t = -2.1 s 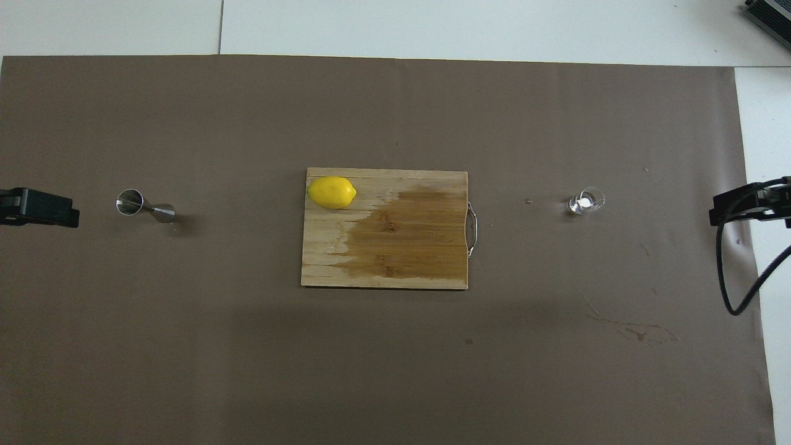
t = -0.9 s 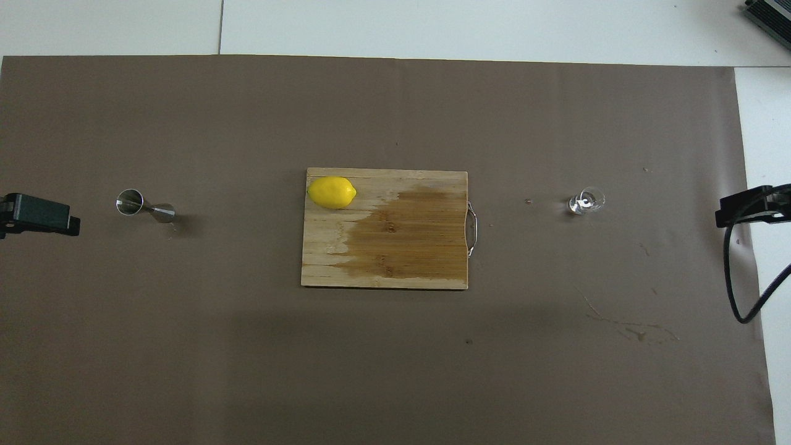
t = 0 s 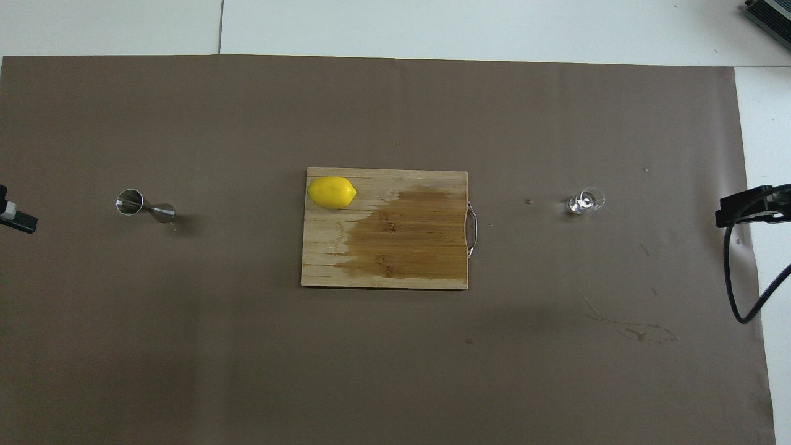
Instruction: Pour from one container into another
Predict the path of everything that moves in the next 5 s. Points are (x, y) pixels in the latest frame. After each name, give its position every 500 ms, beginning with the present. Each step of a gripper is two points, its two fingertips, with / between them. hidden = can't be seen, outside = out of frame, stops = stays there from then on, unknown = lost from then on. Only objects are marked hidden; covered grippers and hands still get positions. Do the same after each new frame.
robot's left gripper: (28, 227)/outside (30, 203)/(1, 255) (35, 193)/(13, 248) (20, 163)/(9, 224) (32, 156)/(21, 214) (61, 169)/(49, 220) (74, 171)/(63, 219) (94, 172)/(86, 219) (111, 179)/(104, 225) (129, 186)/(121, 230) (136, 186)/(127, 231)
robot's right gripper: outside/(723, 219) outside/(724, 221) outside/(721, 221) (790, 219)/(719, 221) (790, 218)/(718, 220) outside/(719, 218) outside/(719, 218) outside/(720, 216) outside/(726, 218) outside/(748, 202) outside/(740, 193)

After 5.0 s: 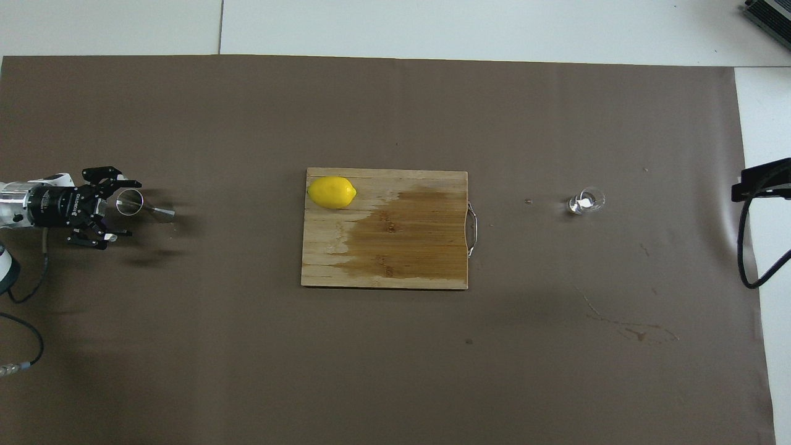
robot's left gripper: (136, 186)/(127, 231) (135, 186)/(127, 231) (136, 184)/(129, 230) (136, 183)/(130, 230) (136, 182)/(131, 228) (137, 182)/(132, 226) (139, 184)/(135, 222) (135, 184)/(132, 222) (136, 186)/(133, 220) stops
robot's right gripper: outside/(740, 193) outside/(749, 198) outside/(752, 203) outside/(750, 203) outside/(747, 203) outside/(741, 203) outside/(734, 203) outside/(731, 203) outside/(734, 203) outside/(741, 191) outside/(733, 185)

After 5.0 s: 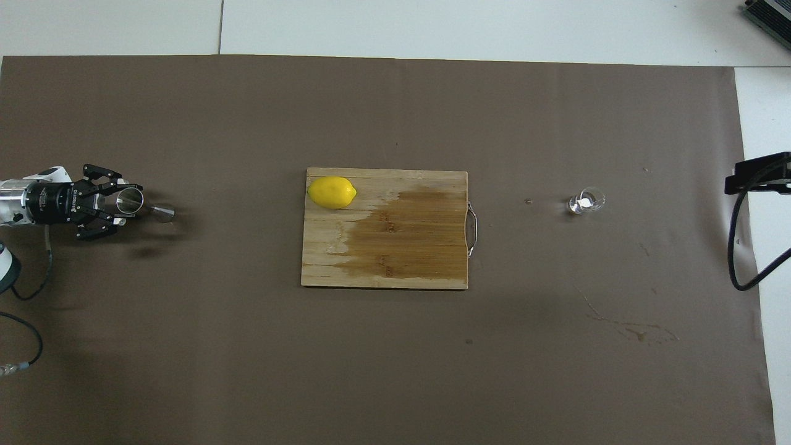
steel jigger: (143, 205) (143, 200) (146, 192) (178, 176) (233, 170) (287, 183) (340, 187) (368, 187) (385, 192) (390, 198) (396, 207)
robot's left gripper: (137, 189)/(135, 214) (137, 187)/(135, 212) (137, 176)/(134, 202) (173, 158)/(169, 186) (232, 150)/(229, 179) (291, 164)/(287, 194) (348, 169)/(346, 197) (367, 160)/(369, 188) (386, 174)/(388, 202) (390, 182)/(391, 209) (397, 191)/(397, 217)
robot's right gripper: outside/(733, 185) outside/(735, 187) outside/(745, 188) outside/(732, 196) outside/(741, 198) outside/(738, 198) outside/(742, 199) outside/(742, 199) outside/(737, 199) stops

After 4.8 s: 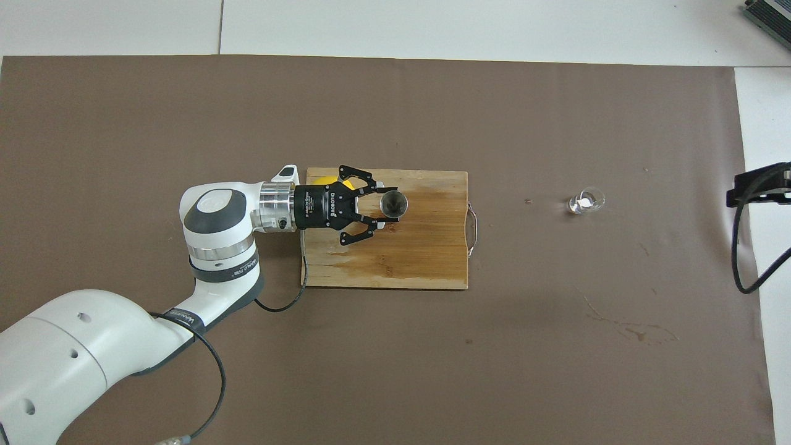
robot's left gripper: (395, 189)/(396, 215) (402, 196)/(402, 221) (398, 194)/(399, 219) (396, 189)/(397, 226) (392, 184)/(394, 231) (384, 178)/(386, 225) (356, 169)/(357, 217) (270, 158)/(263, 209) (209, 155)/(188, 204) (157, 174)/(114, 204) (152, 170)/(93, 184)
robot's right gripper: outside/(734, 199) outside/(734, 199) outside/(734, 199) outside/(734, 199) outside/(732, 199) outside/(723, 198) (790, 203)/(719, 201) (759, 186)/(697, 194) (703, 150)/(667, 172) (674, 155)/(656, 184) (648, 171)/(639, 205)

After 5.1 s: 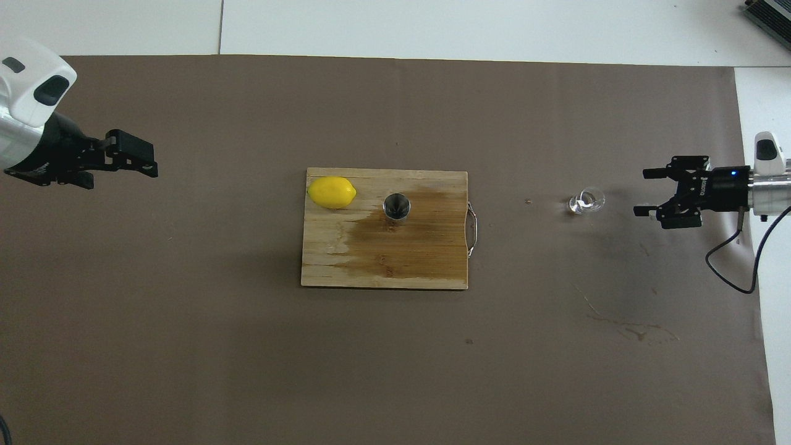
small clear glass: (587, 201) (587, 201) (587, 201) (587, 201) (587, 201) (587, 201) (587, 201) (587, 201) (588, 198) (576, 162) (531, 146)
robot's left gripper: (150, 169)/(90, 180) (137, 163)/(75, 164) (110, 183)/(45, 184) (103, 209)/(40, 210) (106, 214)/(40, 213) stops
robot's right gripper: (643, 174)/(634, 209) (620, 178)/(614, 214) (596, 177)/(592, 215) (589, 180)/(586, 218) (581, 181)/(578, 219) (578, 179)/(575, 217) (581, 180)/(578, 217) (579, 184)/(576, 213) (577, 186)/(576, 206) (566, 151)/(562, 173) (516, 136)/(512, 161)

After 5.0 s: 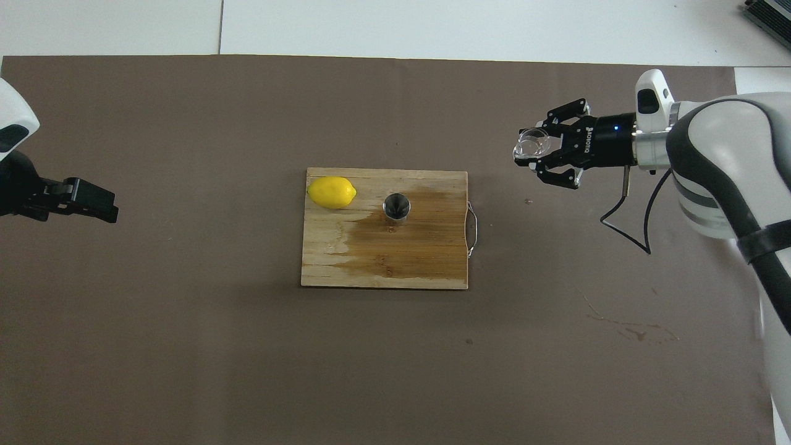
small clear glass: (531, 146) (446, 179) (432, 192) (432, 201) (424, 208) (420, 211) (418, 214) (418, 212) (413, 211) (412, 209) hidden
robot's right gripper: (517, 136)/(513, 161) (433, 173)/(432, 199) (424, 184)/(424, 210) (425, 192)/(425, 218) (420, 199)/(419, 225) (420, 203)/(416, 229) (420, 207)/(415, 232) (421, 206)/(415, 231) (416, 201)/(410, 227) stops

